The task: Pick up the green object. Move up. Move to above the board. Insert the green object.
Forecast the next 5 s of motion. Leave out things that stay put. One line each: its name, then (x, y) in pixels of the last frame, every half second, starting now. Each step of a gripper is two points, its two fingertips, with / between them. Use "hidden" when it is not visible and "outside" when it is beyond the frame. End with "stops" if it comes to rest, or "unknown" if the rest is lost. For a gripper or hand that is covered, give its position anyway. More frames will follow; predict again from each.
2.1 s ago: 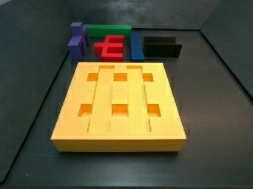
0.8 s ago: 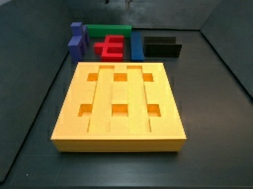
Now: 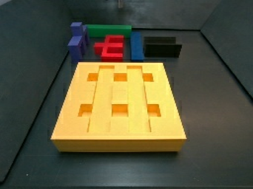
green rectangular block: (108, 31) (108, 31) (108, 31) (108, 31) (108, 31) (108, 31) (108, 30) (108, 30) (109, 31) (108, 27) (106, 3)
robot gripper: (121, 8)/(121, 6) (117, 14)/(117, 11) (113, 23)/(114, 18) (110, 29)/(111, 23) (109, 32)/(110, 26) (107, 32)/(108, 27) (106, 32)/(107, 28) (106, 32)/(106, 28) (107, 32)/(107, 29) (106, 28)/(106, 24) (104, 3)/(105, 1)

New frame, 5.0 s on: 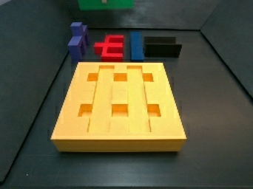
green rectangular block: (106, 3) hidden hidden hidden hidden hidden hidden hidden (112, 35) (108, 59) (96, 78)
robot gripper: (104, 3)/(105, 1) outside outside outside outside outside outside outside (127, 34)/(101, 34) (121, 57)/(97, 57) (107, 77)/(86, 77)

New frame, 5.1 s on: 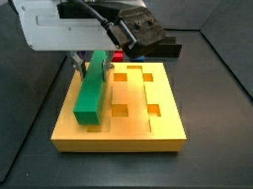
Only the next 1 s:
green rectangular block: (94, 82) (98, 87) (100, 90)
robot gripper: (105, 81)/(84, 81) (108, 86)/(87, 86) (111, 89)/(89, 88)

